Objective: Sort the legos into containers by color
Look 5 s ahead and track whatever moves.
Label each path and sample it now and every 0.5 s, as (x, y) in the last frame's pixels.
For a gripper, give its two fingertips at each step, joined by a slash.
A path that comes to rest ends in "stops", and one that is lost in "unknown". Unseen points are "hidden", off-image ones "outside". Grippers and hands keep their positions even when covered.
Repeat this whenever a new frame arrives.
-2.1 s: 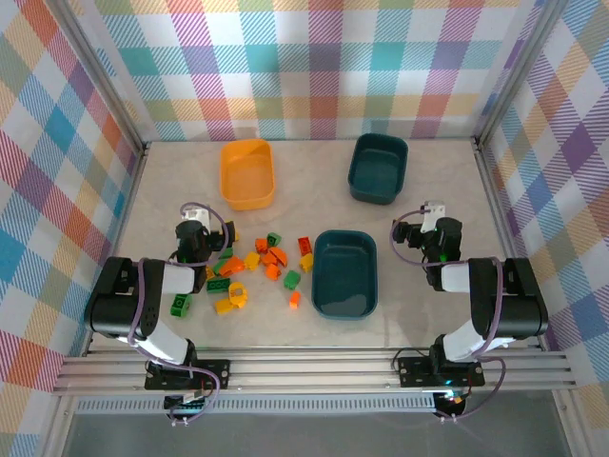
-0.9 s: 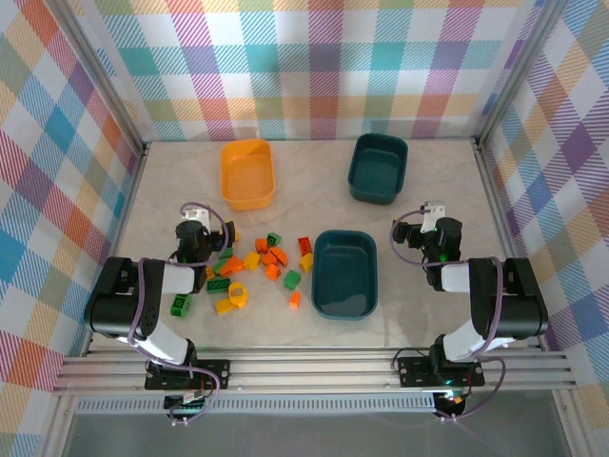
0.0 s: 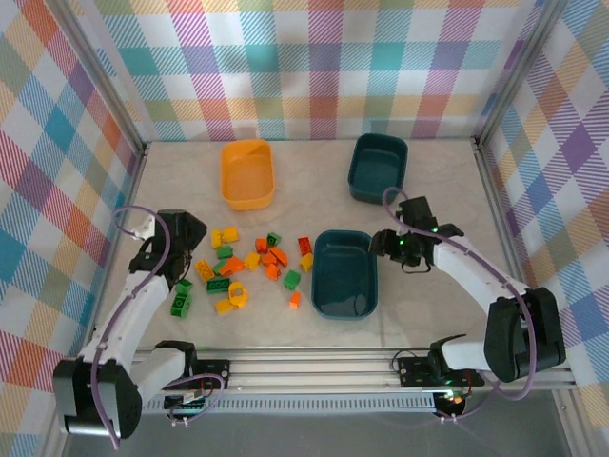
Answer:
yellow-orange container: (247, 174) (247, 174) (247, 174) (247, 174) (248, 175) (254, 176) (262, 177) (262, 181) stops
teal container: (344, 274) (346, 274) (329, 225) (310, 184) (307, 180) (312, 185) stops
teal container: (378, 169) (378, 169) (378, 169) (378, 169) (378, 169) (378, 169) (377, 170) (376, 173) (374, 177) (372, 182) (372, 182)
robot's left gripper: (169, 254)/(190, 226) (200, 225)/(223, 203) (208, 179)/(229, 164) (215, 192)/(231, 185) (221, 200)/(231, 197) (228, 195)/(231, 195) (233, 198)/(235, 198) (234, 206)/(238, 206) (227, 209)/(244, 206) (207, 211)/(236, 198) (190, 279)/(216, 259)
robot's right gripper: (375, 247)/(394, 254) (371, 271)/(372, 271) (356, 203)/(358, 203) (331, 176)/(333, 177) (333, 173)/(338, 173) (343, 159)/(361, 160) (392, 173)/(411, 177) (397, 187)/(399, 188) (400, 197)/(401, 197) (390, 196)/(406, 199) (358, 211)/(382, 214)

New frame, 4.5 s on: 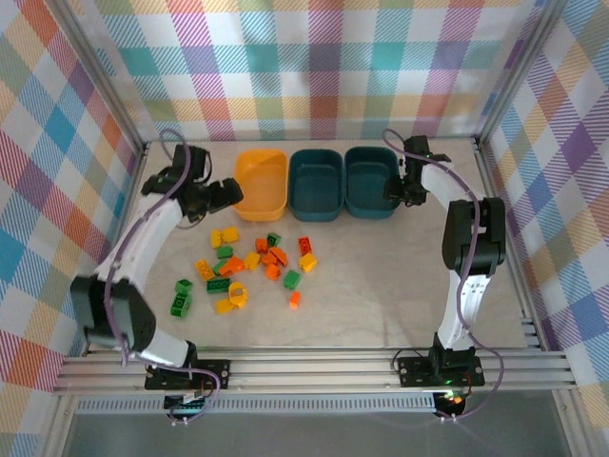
small orange brick: (294, 300) (294, 300) (294, 300) (299, 292) (326, 252) (353, 212) (365, 191) stops
robot's left gripper: (207, 210)/(236, 197) (191, 278)/(217, 258) (195, 303)/(214, 279) (200, 312)/(216, 288) (203, 311)/(219, 287) (219, 301)/(234, 279) (224, 300)/(242, 280) (226, 294)/(245, 274) (226, 296)/(245, 277) stops
robot's right gripper: (390, 197)/(406, 199) (360, 209)/(384, 212) (300, 294)/(324, 289) (287, 297)/(303, 295) (301, 292)/(307, 291) (359, 189)/(365, 190) (361, 176)/(377, 179) (314, 224)/(335, 217) (298, 265)/(318, 253) (308, 260)/(318, 254) (312, 205)/(324, 202)

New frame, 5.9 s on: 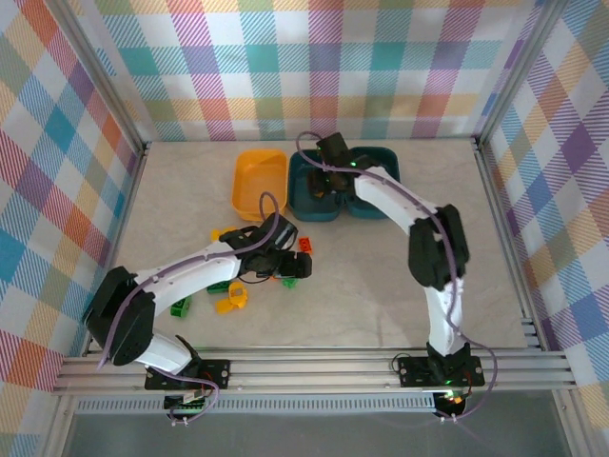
square green brick: (290, 278) (290, 279) (303, 279) hidden (265, 194) stops
red-orange brick: (304, 246) (304, 246) hidden (304, 246) (304, 246) (304, 246) hidden hidden hidden hidden (379, 193)
robot's left gripper: (278, 269)/(305, 270) (281, 277)/(305, 281) (300, 274)/(310, 276) (275, 198)/(285, 196) (260, 195)/(269, 192) (249, 186)/(272, 179) (224, 259)/(250, 244) (226, 258)/(251, 242) (222, 260)/(246, 243) (242, 275)/(267, 262) (245, 266)/(271, 253)
robot's right gripper: (314, 184)/(335, 181) (352, 228)/(375, 227) (376, 240)/(397, 242) (408, 236)/(432, 249) (408, 239)/(430, 253) (366, 234)/(391, 240) (303, 253)/(327, 249) (297, 245)/(315, 242) (308, 239)/(317, 237) (371, 175)/(380, 176) (363, 182)/(382, 184)

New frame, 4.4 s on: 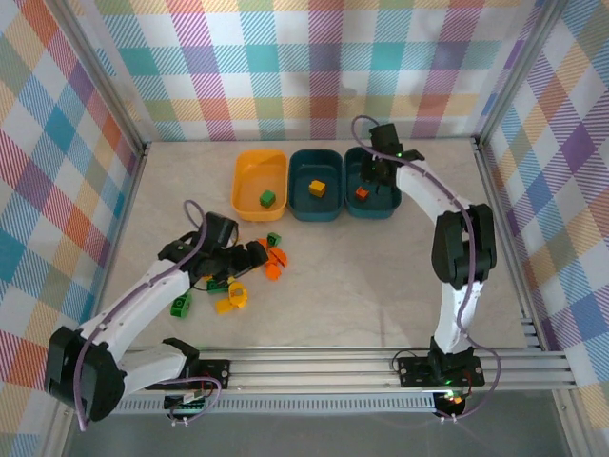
rounded yellow lego piece: (238, 294) (238, 294) (238, 294) (238, 294) (239, 294) (256, 268) (285, 225) (308, 201) (315, 200) stops
large green brick: (180, 305) (180, 305) (180, 305) (180, 305) (180, 305) hidden hidden (180, 305) (180, 305) (180, 305) (195, 318)
robot's left gripper: (238, 273)/(263, 259) (246, 267)/(271, 254) (233, 276)/(258, 263) (227, 289)/(251, 281) (227, 289)/(247, 282) (235, 291)/(247, 288) (261, 231)/(273, 227) (310, 188)/(321, 186) (289, 189)/(315, 185) (174, 270)/(198, 245) (181, 298)/(201, 270)
robot's right gripper: (366, 173)/(375, 175) (364, 183)/(381, 185) (357, 195)/(379, 197) (348, 237)/(370, 238) (349, 232)/(369, 234) (350, 230)/(371, 232) (353, 230)/(373, 233) (360, 230)/(381, 234) (360, 226)/(382, 231) (356, 229)/(378, 234) (354, 231)/(376, 236)

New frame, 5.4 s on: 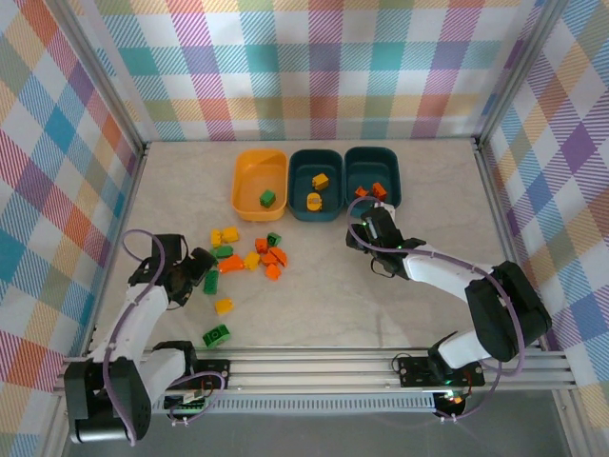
long green brick: (210, 282) (210, 282) (219, 284) (228, 285) (238, 284) (251, 282) (252, 280) (257, 232) (265, 185) (278, 190) (279, 190)
large sloped orange brick: (230, 264) (231, 263) (240, 260) (246, 259) (246, 259) hidden hidden hidden (246, 259) stops
square yellow brick: (251, 260) (252, 260) (260, 257) (265, 255) stops
robot's left gripper: (190, 289)/(209, 263) (198, 283)/(219, 269) (213, 276)/(233, 265) (216, 276)/(239, 267) (228, 282)/(250, 277) (247, 277)/(264, 273) (247, 278)/(259, 276) (254, 244)/(264, 242) (262, 180)/(270, 177) (259, 188)/(281, 180) (203, 270)/(232, 250)
robot's right gripper: (354, 232)/(375, 237) (353, 234)/(374, 238) (353, 234)/(374, 238) (353, 234)/(374, 239) (352, 234)/(373, 238) (351, 234)/(373, 238) (351, 234)/(372, 238) (351, 234)/(372, 238) (365, 225)/(395, 235) (338, 219)/(367, 222) (273, 286)/(294, 266)

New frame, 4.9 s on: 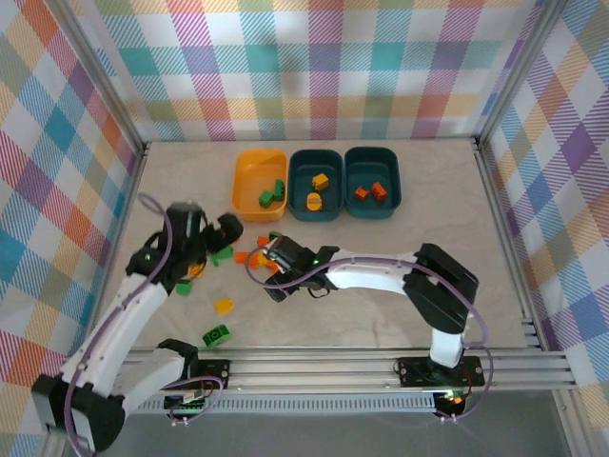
large green brick: (216, 336) (216, 336) (216, 336) (216, 336) (216, 336) (216, 336) (216, 335) (217, 333) (221, 316) (243, 254) (261, 205)
robot's left gripper: (207, 245)/(236, 226) (197, 299)/(222, 277) (206, 314)/(222, 284) (202, 331)/(213, 298) (214, 340)/(226, 308) (222, 349)/(232, 316) (217, 348)/(224, 315) (215, 342)/(220, 320) (220, 320)/(222, 309) (237, 248)/(242, 237) (257, 202)/(263, 193)
robot's right gripper: (274, 285)/(297, 265) (271, 282)/(287, 267) (280, 276)/(289, 269) (298, 263)/(307, 257) (309, 256)/(318, 250) (311, 254)/(320, 249) (311, 254)/(320, 249) (311, 253)/(320, 248) (311, 252)/(321, 247) (343, 220)/(353, 219) (365, 184)/(383, 187)

